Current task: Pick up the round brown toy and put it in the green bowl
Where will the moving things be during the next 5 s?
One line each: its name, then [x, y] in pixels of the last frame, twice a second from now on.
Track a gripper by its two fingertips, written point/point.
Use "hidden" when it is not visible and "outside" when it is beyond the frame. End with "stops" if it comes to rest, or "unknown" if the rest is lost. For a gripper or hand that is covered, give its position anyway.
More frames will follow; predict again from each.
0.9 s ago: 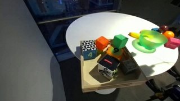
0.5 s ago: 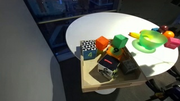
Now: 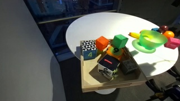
round dark brown toy: [163, 29] [163, 29] [163, 29] [163, 29] [163, 29] [163, 29] [163, 29] [163, 29] [163, 29] [164, 29] [165, 26]
black robot gripper: outside outside outside [161, 9]/[173, 8] [164, 13]/[175, 13] [166, 17]/[177, 17] [165, 19]/[176, 19] [163, 21]/[174, 21] [161, 27]/[171, 27] [160, 29]/[168, 29] [161, 26]/[168, 26]

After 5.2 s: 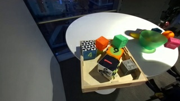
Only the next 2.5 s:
round dark brown toy: [165, 25] [164, 25] [159, 31] [152, 41] stops
black robot gripper: [162, 25]/[168, 26] [160, 25]/[167, 26] [158, 27]/[167, 27] [164, 23]/[173, 23] [173, 17]/[179, 19] outside

